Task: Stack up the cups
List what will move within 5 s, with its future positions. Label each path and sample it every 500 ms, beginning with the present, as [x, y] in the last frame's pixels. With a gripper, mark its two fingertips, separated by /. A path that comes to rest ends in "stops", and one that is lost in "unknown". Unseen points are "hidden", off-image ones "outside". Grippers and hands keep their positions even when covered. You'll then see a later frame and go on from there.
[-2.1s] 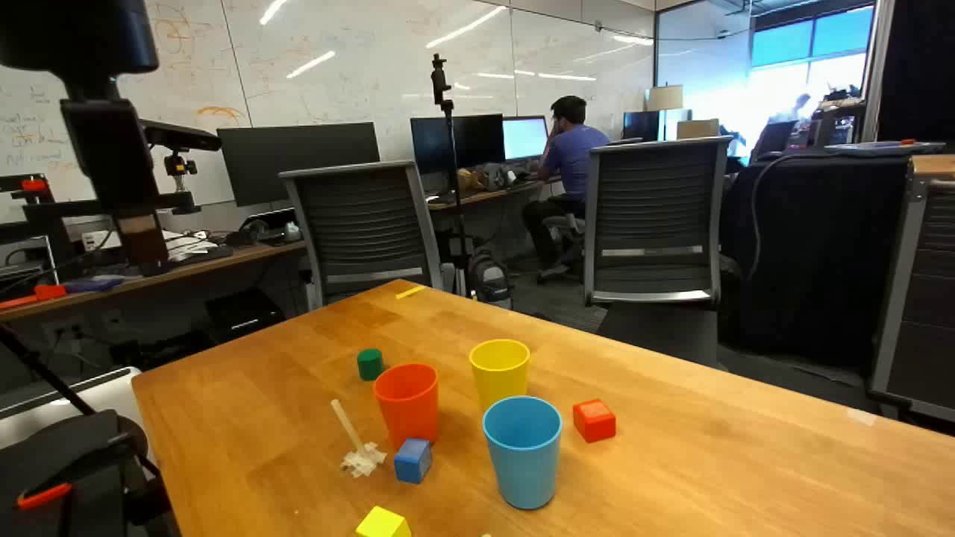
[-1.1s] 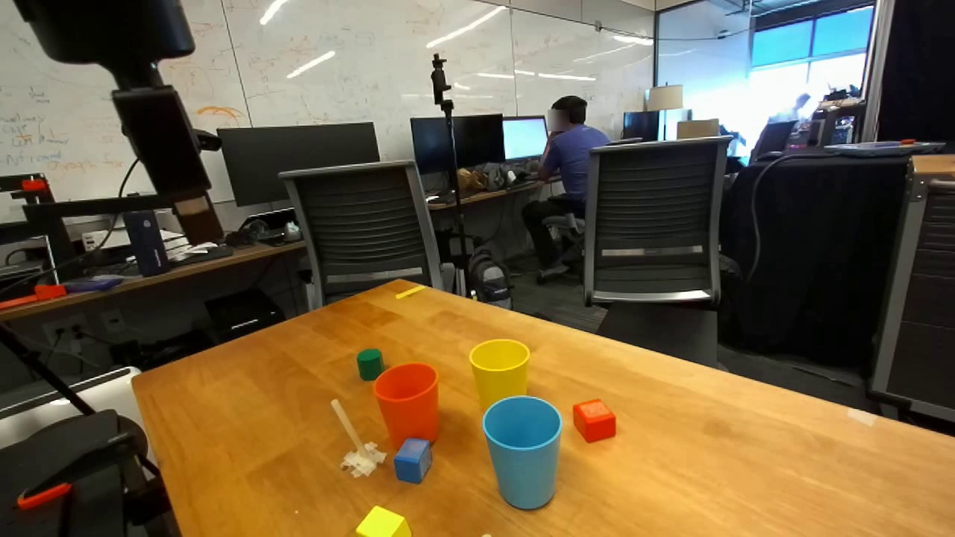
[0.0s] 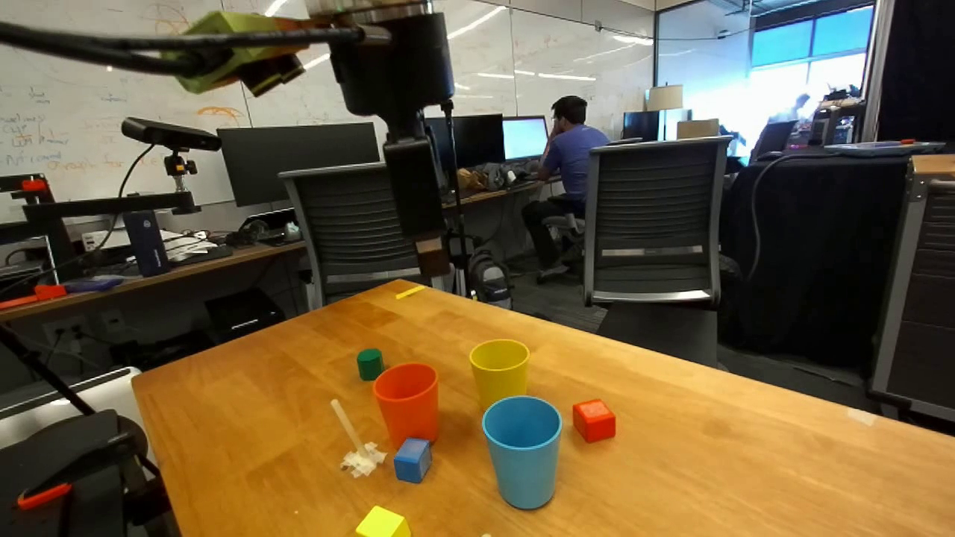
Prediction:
blue cup: [524, 450] [524, 450] [524, 450] [524, 450] [524, 450] [524, 450] [524, 450] [527, 440] [535, 418] [542, 367] [534, 286]
gripper: [436, 274]/[429, 227] [490, 342]/[485, 286] [508, 396]/[503, 333] [511, 428]/[504, 362] [518, 476]/[512, 402] [529, 487]/[521, 413] [526, 476]/[522, 428] [531, 458]/[531, 453] [528, 448]/[527, 444] [556, 387]/[555, 384] [540, 280]/[539, 277]

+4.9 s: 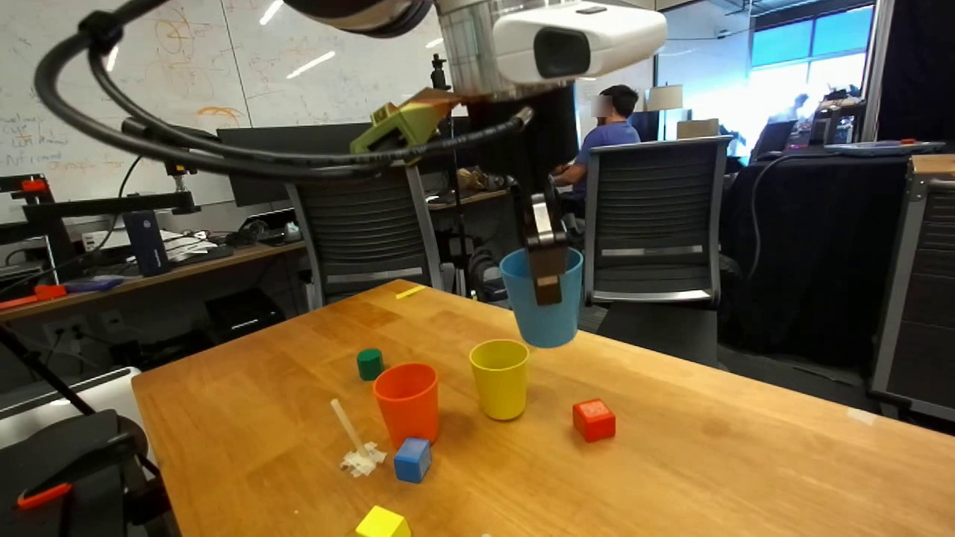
blue cup: [543, 295] [508, 261] [493, 274] [487, 312] [501, 325] [506, 335] [503, 347] [500, 358] [497, 370] stops
gripper: [549, 304]/[549, 301] [513, 258]/[512, 256] [499, 281]/[498, 279] [491, 322]/[490, 320] [507, 336]/[507, 333] [514, 346]/[513, 343] [508, 363]/[507, 360] [507, 380]/[500, 357] [510, 379]/[494, 332] [512, 343]/[493, 297] [483, 326]/[462, 279]

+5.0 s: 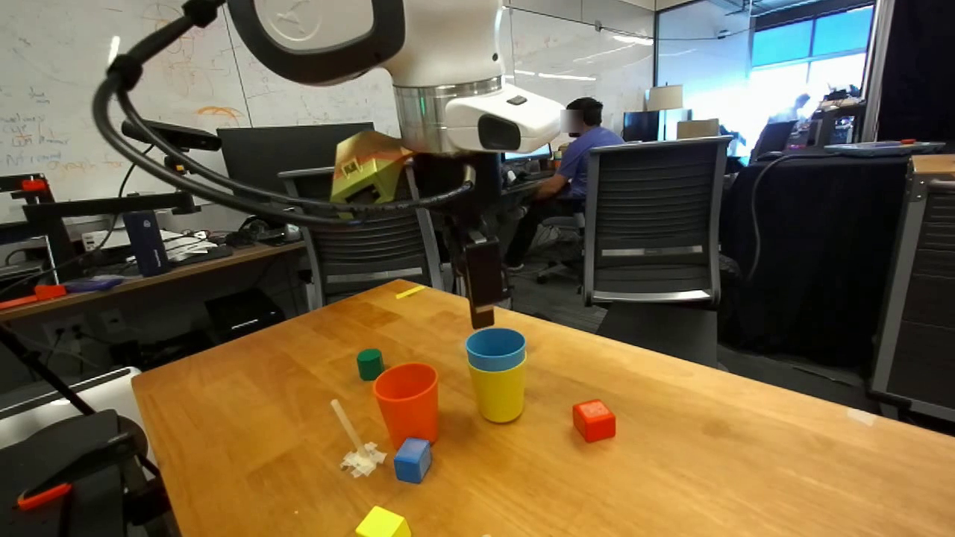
orange cup: [407, 404] [407, 404] [407, 404] [407, 404] [407, 404] [408, 404] [410, 405] [413, 405] [416, 404] [420, 396] [422, 359]
gripper: [483, 326]/[462, 279] [437, 368]/[417, 318] [415, 415]/[387, 367] [420, 422]/[390, 377] [421, 436]/[390, 389] [422, 442]/[391, 394] [435, 436]/[405, 390] [434, 434]/[419, 409] [427, 419]/[425, 416] [429, 415]/[428, 412] [435, 370]/[434, 367]

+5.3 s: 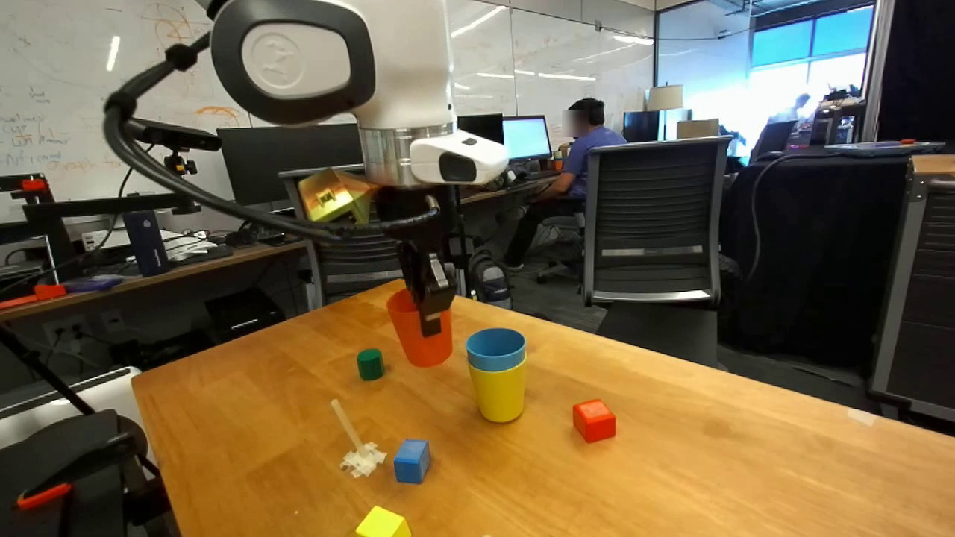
orange cup: [421, 325] [444, 312] [468, 300] [490, 289] [501, 305] [498, 306] [493, 304] [489, 319] [495, 334] [502, 352] [500, 353]
gripper: [432, 335]/[430, 333] [445, 276]/[444, 274] [474, 269]/[473, 267] [495, 302]/[495, 299] [506, 322]/[505, 319] [504, 317]/[503, 315] [497, 318]/[496, 315] [491, 336]/[491, 333] [492, 344]/[492, 340] [491, 364]/[485, 333] [497, 362]/[485, 312]

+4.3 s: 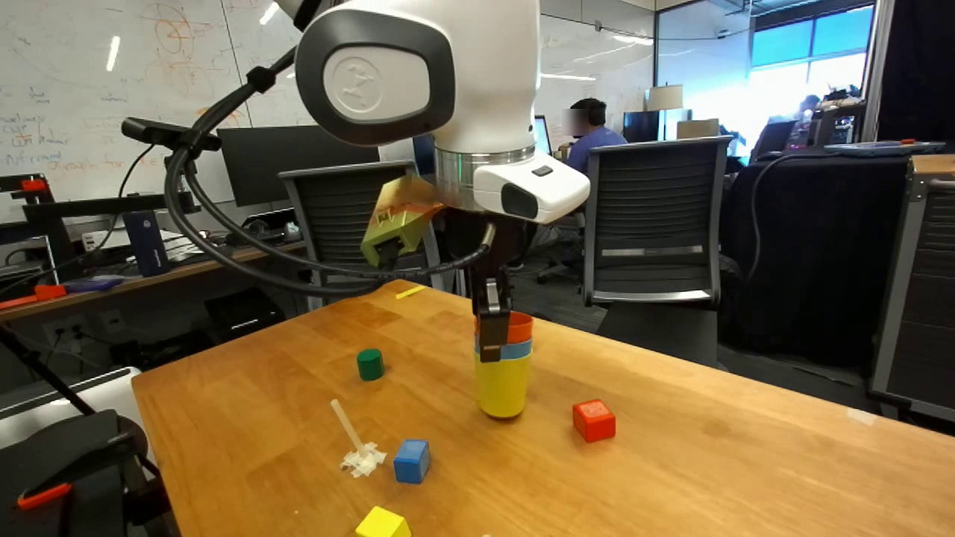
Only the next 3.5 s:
gripper: [490, 360]/[486, 339] [494, 366]/[484, 318] [497, 340]/[476, 292] [469, 306]/[440, 262] [420, 317]/[385, 275] [395, 344]/[351, 305] stops

